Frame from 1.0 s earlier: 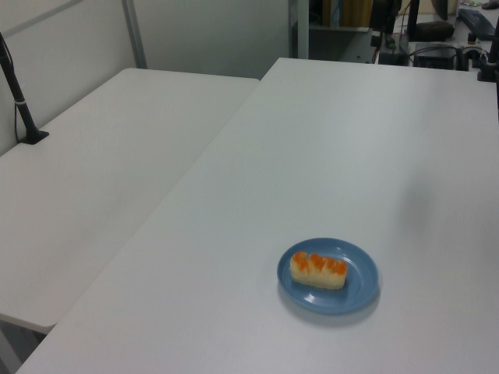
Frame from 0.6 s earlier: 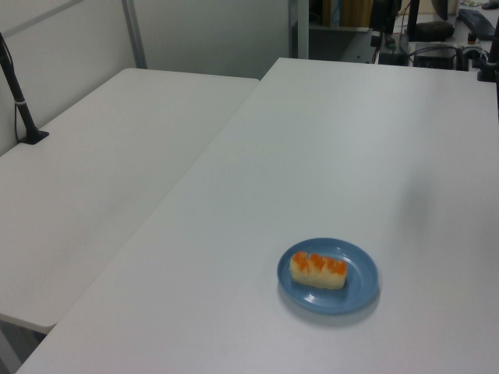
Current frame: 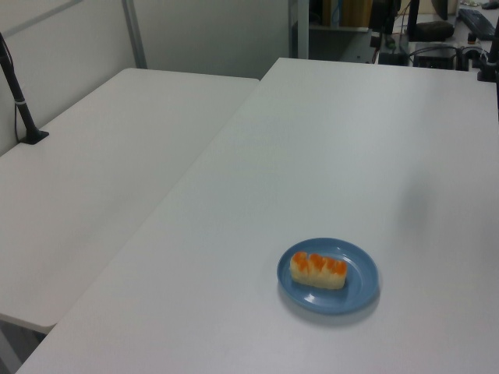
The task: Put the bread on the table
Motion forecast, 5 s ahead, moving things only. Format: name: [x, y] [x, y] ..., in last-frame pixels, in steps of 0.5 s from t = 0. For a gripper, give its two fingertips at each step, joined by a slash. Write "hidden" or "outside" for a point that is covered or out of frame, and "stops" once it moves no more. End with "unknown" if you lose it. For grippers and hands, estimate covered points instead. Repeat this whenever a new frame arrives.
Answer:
bread loaf with orange top: [318, 270] [318, 270] [318, 270] [318, 270] [318, 270] [318, 270] [318, 270] [318, 270] [315, 254] [304, 177] [318, 133]
gripper: [388, 35]/[376, 48] [387, 39]/[377, 53] [382, 55]/[375, 70] [370, 102]/[367, 121] [345, 177]/[334, 198] [334, 230]/[321, 253] [335, 248]/[322, 274] [336, 259]/[325, 286] [330, 259]/[323, 277] [319, 174]/[311, 187] [330, 128]/[324, 139]

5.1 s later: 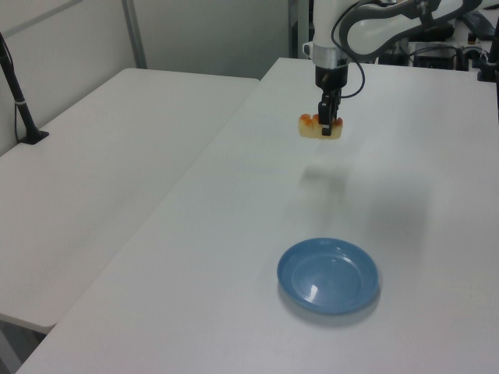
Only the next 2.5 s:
bread loaf with orange top: [320, 127] [334, 134] [339, 145] stops
gripper: [333, 125]/[328, 136] [349, 132]/[345, 142] [352, 137]/[348, 149] [354, 124]/[348, 141] [373, 65]/[359, 79] [391, 37]/[374, 49]

